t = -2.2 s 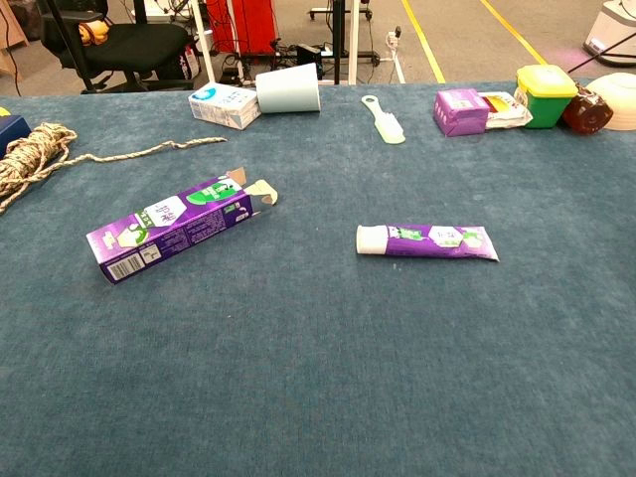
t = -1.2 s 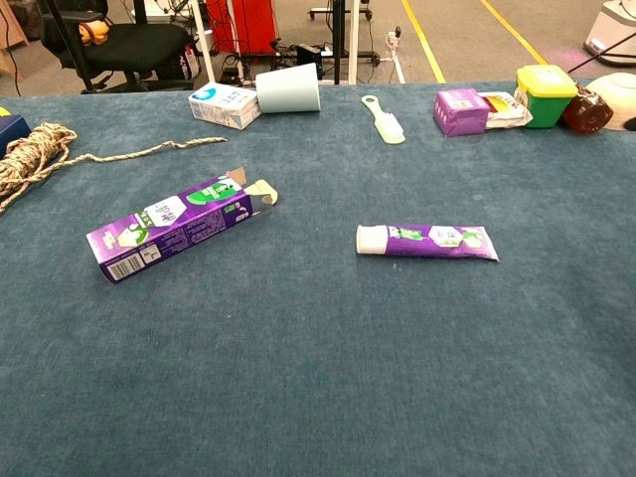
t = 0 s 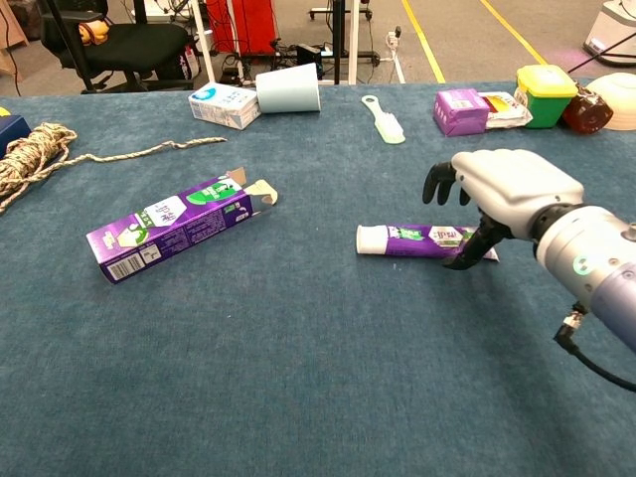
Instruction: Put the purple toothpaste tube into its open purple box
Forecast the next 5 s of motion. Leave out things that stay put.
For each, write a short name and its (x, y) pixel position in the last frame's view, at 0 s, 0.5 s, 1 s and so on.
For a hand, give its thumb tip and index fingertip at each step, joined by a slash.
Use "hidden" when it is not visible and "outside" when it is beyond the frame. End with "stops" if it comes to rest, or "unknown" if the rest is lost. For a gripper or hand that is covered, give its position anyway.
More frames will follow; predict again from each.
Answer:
purple toothpaste tube: (426, 241) (425, 240) (425, 239) (431, 230) (455, 199) (482, 174) (492, 163) (496, 159) (503, 157) (505, 156) (498, 146)
purple toothpaste box: (172, 227) (172, 227) (172, 227) (172, 227) (172, 227) (172, 227) (172, 225) (171, 218) (169, 210) (172, 197) (194, 172)
left robot hand: outside outside outside outside outside (110, 216)/(121, 111) (160, 240)/(165, 144) (162, 243)/(169, 161) (155, 234)/(169, 173) (156, 221)/(164, 172) (173, 197)/(192, 141)
right robot hand: (445, 265)/(426, 201) (447, 258)/(431, 206) (436, 258)/(427, 220) (437, 246)/(433, 213) (461, 216)/(457, 182) (487, 192)/(484, 157) (496, 181)/(493, 146) (501, 177)/(498, 141) (506, 175)/(505, 139) (508, 175)/(506, 138) (501, 166)/(497, 128)

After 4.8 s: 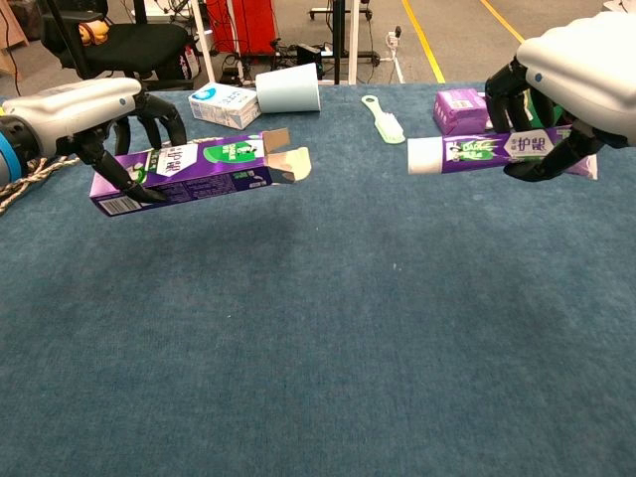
purple toothpaste tube: (502, 151) (490, 137) (489, 140) (477, 152) (469, 156) (456, 164) (441, 159) (423, 130) hidden hidden hidden
purple toothpaste box: (184, 173) (214, 169) (234, 172) (259, 175) (285, 178) (305, 185) (330, 183) (351, 165) (364, 142) (320, 170) (275, 215)
left robot hand: (165, 199)/(180, 144) (190, 193)/(216, 135) (209, 196)/(235, 139) (234, 199)/(260, 141) (258, 203)/(283, 144) (279, 210)/(300, 153) (302, 212)/(321, 152) (325, 207)/(333, 138) (339, 195)/(338, 115) (294, 211)/(306, 140) (252, 235)/(276, 173)
right robot hand: (506, 170)/(502, 132) (493, 157)/(487, 118) (491, 160)/(485, 122) (480, 172)/(473, 135) (472, 175)/(465, 139) (459, 183)/(451, 148) (449, 178)/(437, 143) (453, 118)/(433, 87) (508, 3)/(492, 0) (589, 17)/(580, 0) (617, 76)/(634, 0)

